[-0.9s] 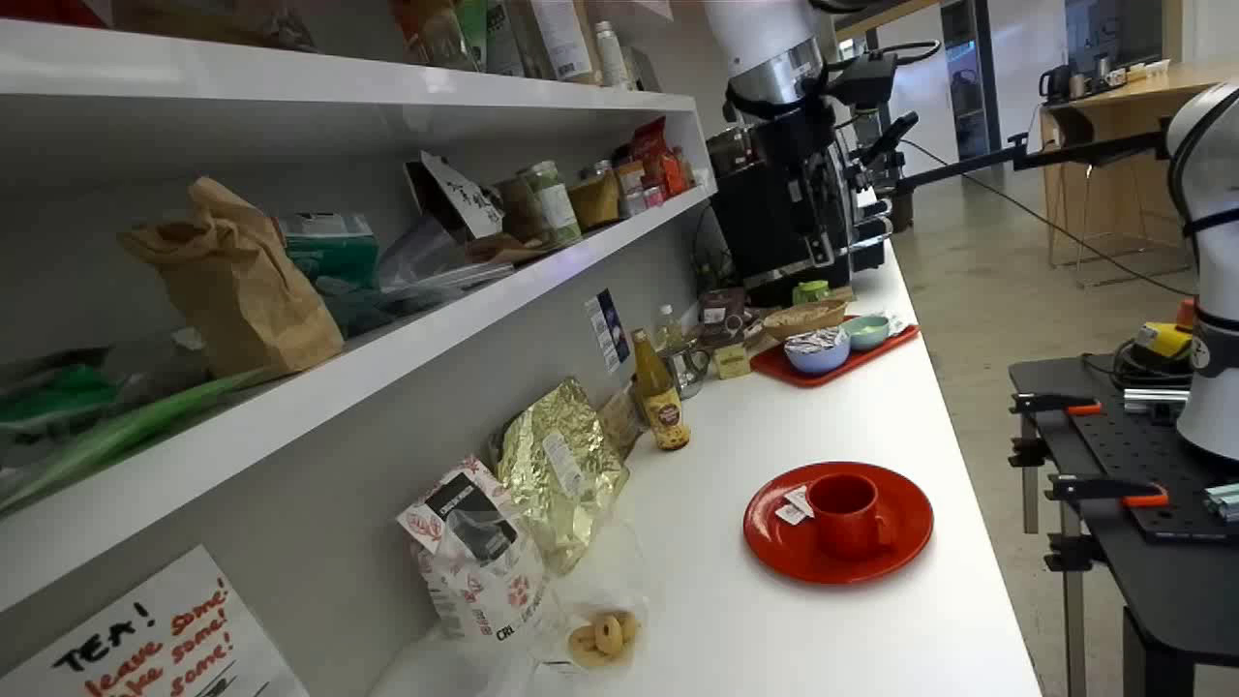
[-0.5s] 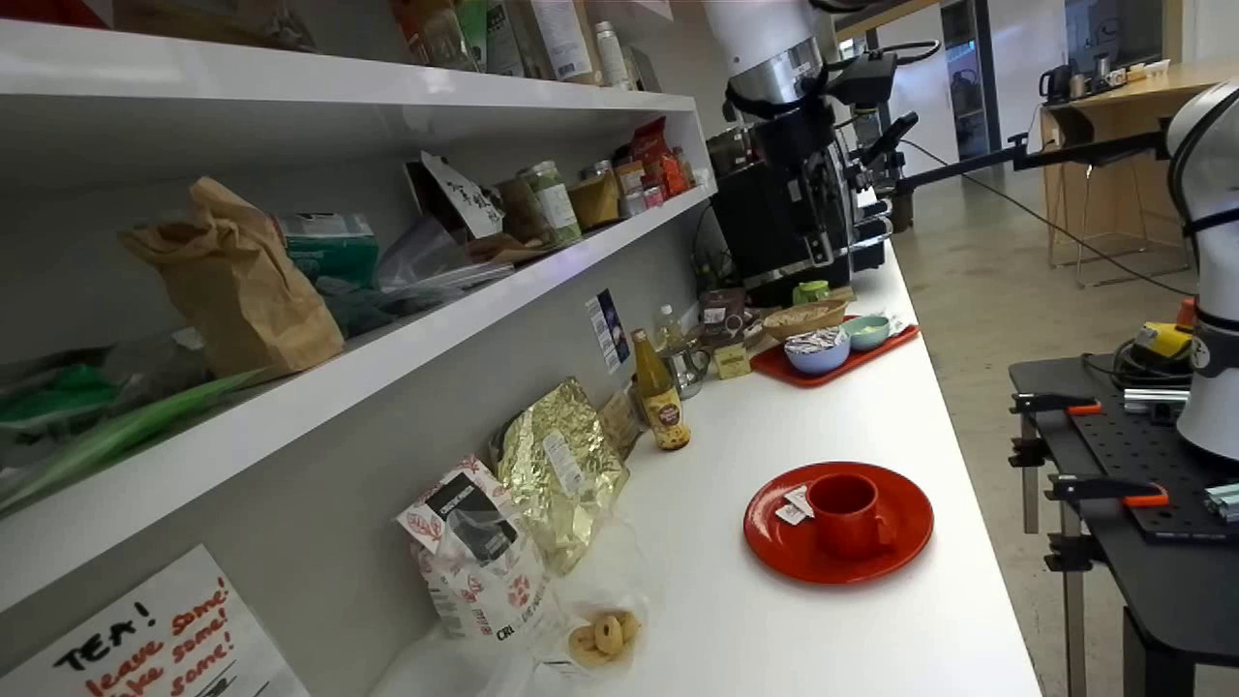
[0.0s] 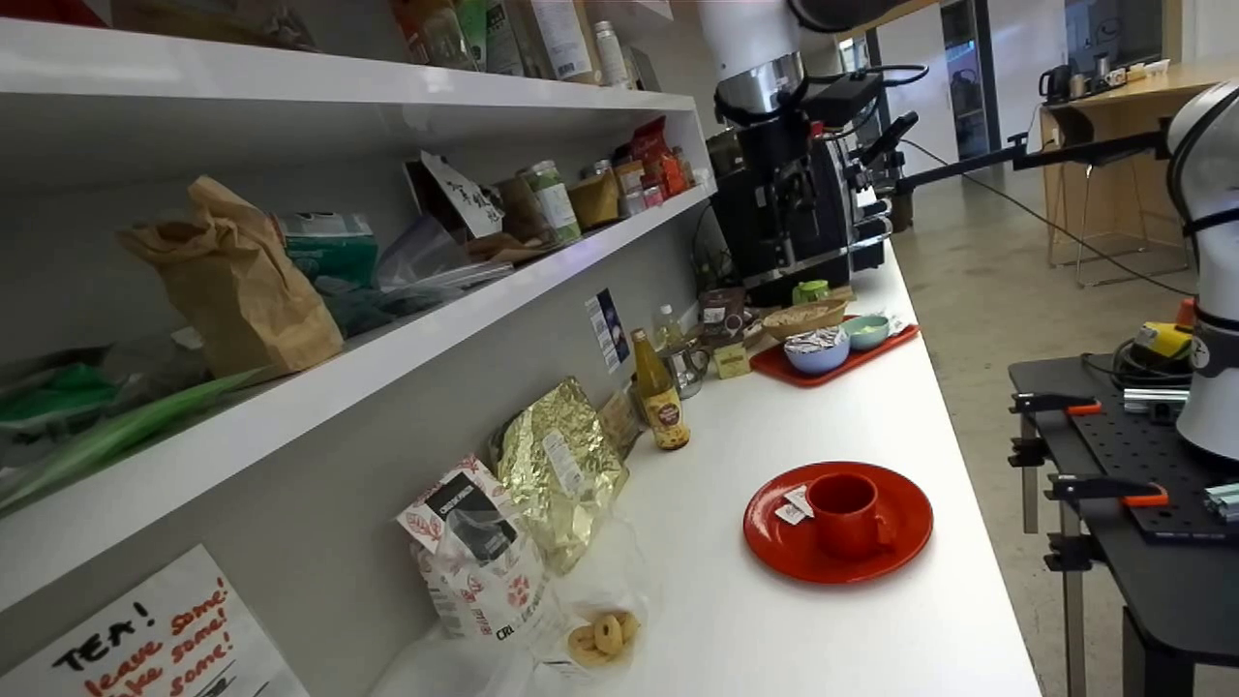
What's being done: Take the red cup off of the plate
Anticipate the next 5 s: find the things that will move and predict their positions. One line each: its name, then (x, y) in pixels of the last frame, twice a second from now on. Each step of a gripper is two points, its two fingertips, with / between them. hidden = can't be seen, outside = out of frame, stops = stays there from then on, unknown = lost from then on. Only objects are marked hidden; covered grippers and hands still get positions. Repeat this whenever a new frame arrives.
red cup: (848, 515) (848, 515) (848, 515) (848, 515) (848, 515) (848, 515) (848, 515) (850, 517) (853, 520) (848, 519) (823, 505)
gripper: (808, 241)/(786, 269) (801, 309)/(770, 334) (845, 369)/(817, 400) (871, 406)/(845, 442) (863, 429)/(835, 468) (875, 438)/(848, 479) (874, 442)/(845, 483) (881, 457)/(854, 499) (880, 480)/(869, 499) (862, 483)/(860, 486) (830, 472)/(828, 475)

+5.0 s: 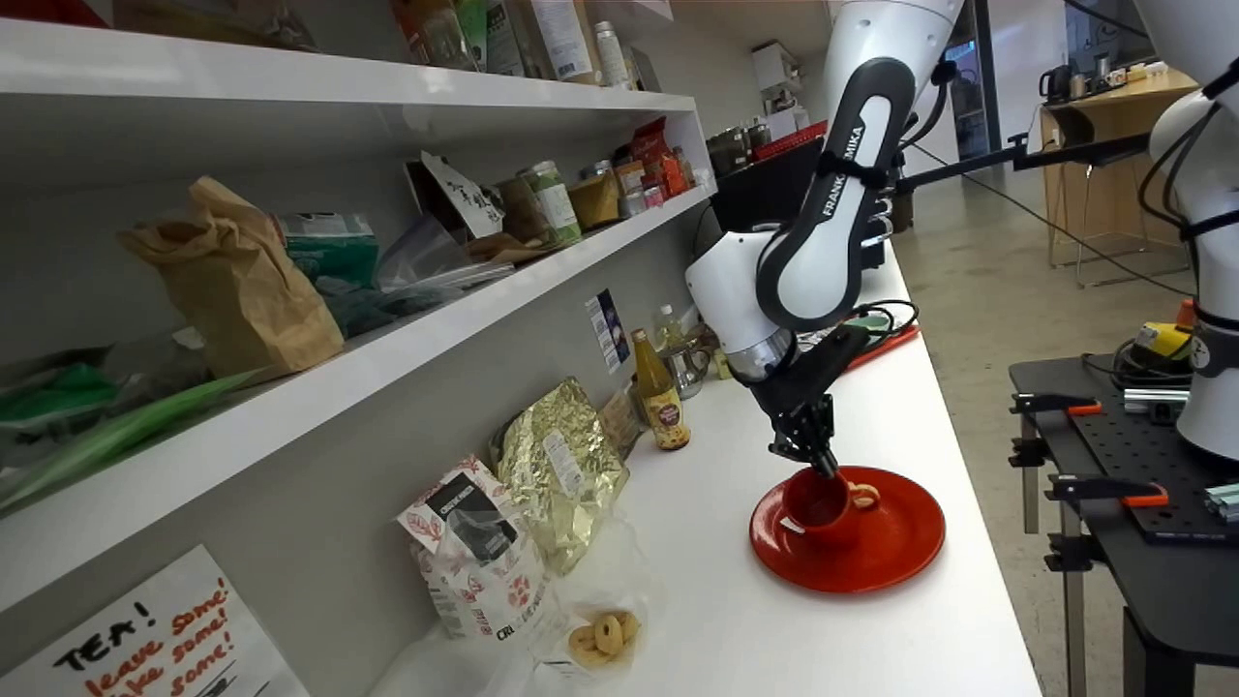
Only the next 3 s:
red cup: (823, 505) (788, 509) (787, 544) (788, 580) (802, 612) (803, 623) (808, 632)
gripper: (830, 472)/(828, 475) (796, 473)/(794, 476) (787, 501)/(785, 504) (795, 536)/(792, 539) (810, 566)/(806, 568) (815, 577)/(811, 580) (826, 568)/(801, 586)

